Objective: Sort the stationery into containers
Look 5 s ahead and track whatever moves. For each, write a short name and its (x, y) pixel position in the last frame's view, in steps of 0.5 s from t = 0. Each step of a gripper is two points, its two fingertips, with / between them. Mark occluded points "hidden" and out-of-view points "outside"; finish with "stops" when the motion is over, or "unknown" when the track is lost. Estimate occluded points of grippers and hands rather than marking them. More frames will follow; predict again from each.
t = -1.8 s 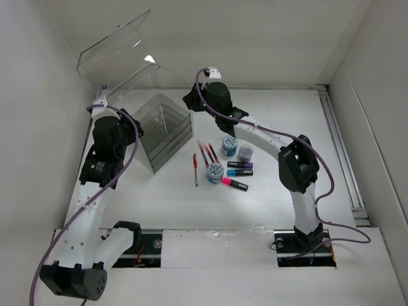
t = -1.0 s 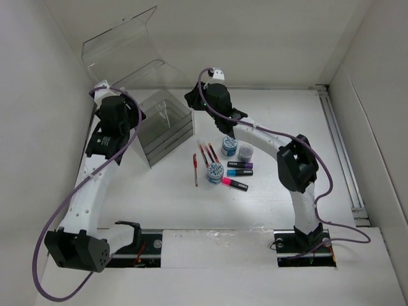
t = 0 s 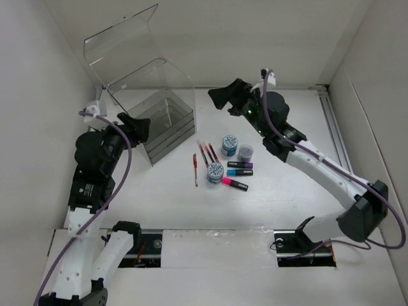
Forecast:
left gripper: (120, 113)/(150, 120) (141, 93)/(174, 102) (136, 8)/(158, 9) (128, 14)/(153, 11) (87, 27)/(117, 17) (62, 75)/(89, 76) (107, 73)/(140, 79) (200, 44)/(222, 65) (199, 97)/(223, 94) (197, 125)/(229, 131) (202, 147)/(233, 159)
right gripper: (208, 92)/(238, 79) (236, 116)/(266, 104) (237, 122)/(265, 109) (231, 127)/(258, 112) (224, 132)/(251, 115) (219, 138)/(248, 121) (220, 138)/(250, 123) (222, 133)/(252, 120) (250, 125)/(280, 116) (271, 124)/(301, 118) (271, 127)/(302, 120)

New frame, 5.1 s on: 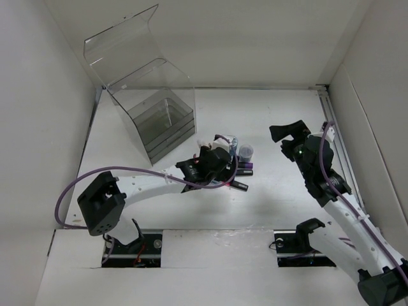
blue jar with patterned lid: (215, 173) hidden hidden hidden hidden hidden hidden (173, 110) stops
left gripper: (203, 152)/(234, 164) (199, 144)/(227, 153) (194, 135)/(220, 141) (190, 127)/(212, 130) (168, 93)/(188, 94) (160, 96)/(180, 96) (163, 101)/(188, 99) (188, 112)/(222, 110) (210, 125)/(241, 131) (217, 137)/(242, 142) (206, 125)/(225, 127)
right gripper: (270, 128)/(301, 120) (266, 128)/(298, 120) (262, 129)/(294, 120) (259, 129)/(291, 119) (258, 129)/(291, 119) (259, 129)/(291, 119) (259, 130)/(292, 120) (262, 133)/(294, 124) (261, 129)/(293, 120) stops

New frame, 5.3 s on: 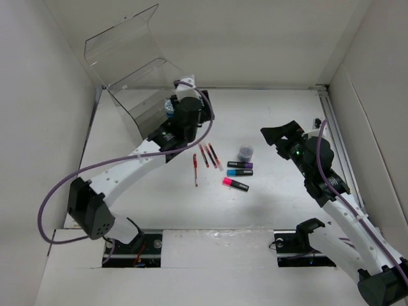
left gripper: (182, 98)/(202, 97) (156, 100)/(173, 96) (146, 113)/(154, 101) (158, 122)/(165, 110) (196, 128)/(216, 129) (229, 134)/(260, 146) (236, 141)/(258, 153) (237, 144)/(254, 153) (197, 120)/(214, 123) (161, 102)/(178, 99) (157, 107)/(174, 102)
right gripper: (261, 129)/(294, 120) (259, 131)/(293, 121) (259, 131)/(292, 121) (261, 130)/(295, 121) (269, 127)/(303, 122) (276, 126)/(310, 123) (276, 126)/(311, 124) (273, 127)/(308, 124) (271, 128)/(306, 125) (269, 129)/(304, 125) (267, 130)/(301, 124)

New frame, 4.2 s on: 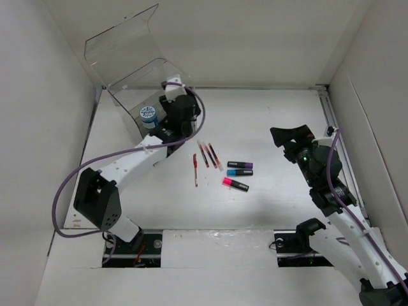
left gripper: (163, 99)/(180, 97) (159, 105)/(176, 100) (155, 110)/(172, 104) (152, 116)/(168, 107) (141, 92)/(162, 89) (143, 56)/(162, 58) (152, 18)/(166, 22) (168, 5)/(181, 11) (188, 11)/(204, 20) (172, 9)/(182, 13) (132, 1)/(138, 2)
right gripper: (270, 129)/(305, 125) (268, 129)/(303, 125) (266, 130)/(300, 124) (263, 131)/(297, 124) (264, 136)/(277, 132) (264, 138)/(266, 136) (262, 138)/(264, 136) (259, 140)/(261, 138) (256, 142)/(258, 140) (252, 144)/(253, 142) (249, 145)/(250, 143)

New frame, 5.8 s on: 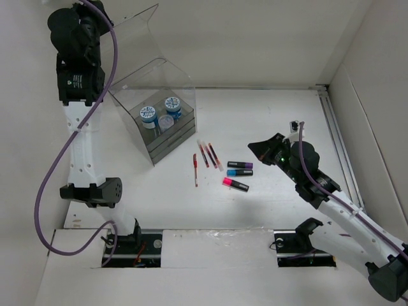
clear hinged organizer lid: (123, 47) (122, 46) (123, 47) (123, 47) (122, 47) (123, 47) (123, 47) (123, 47) (124, 48) (128, 50) (140, 62)
left gripper: (97, 8)/(102, 10) (112, 22)/(117, 24) (109, 21)/(113, 24) (102, 29)/(106, 31) (106, 29)/(111, 31) (111, 30)/(115, 33) (92, 30)/(96, 33) (86, 41)/(90, 42) (93, 40)/(97, 41) (102, 38)/(105, 39) (110, 46)/(114, 48)

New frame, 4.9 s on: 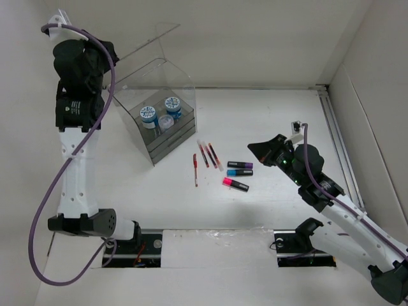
clear hinged organizer lid: (138, 55) (152, 94) (152, 94) (152, 94) (151, 94) (149, 92) stops
clear organizer drawer: (164, 134) (164, 134) (164, 134) (164, 134) (164, 133) (161, 131) (161, 131) (160, 130) (164, 132) (170, 136) (173, 138)
left gripper: (109, 43)/(113, 45) (117, 58)/(120, 60) (149, 121)/(151, 123) (162, 145)/(165, 147) (166, 150)/(168, 152) (166, 149)/(168, 151) (165, 147)/(166, 149) (164, 146)/(166, 148) (164, 143)/(166, 145) (165, 142)/(167, 143) (167, 142)/(170, 143)
right gripper: (247, 146)/(249, 144) (247, 147)/(249, 145) (232, 150)/(233, 148) (189, 142)/(190, 140) (171, 133)/(172, 131) (168, 131)/(170, 129) (171, 131)/(173, 129) (171, 130)/(173, 128) (178, 135)/(179, 133) (187, 142)/(190, 139) (194, 144)/(201, 138)

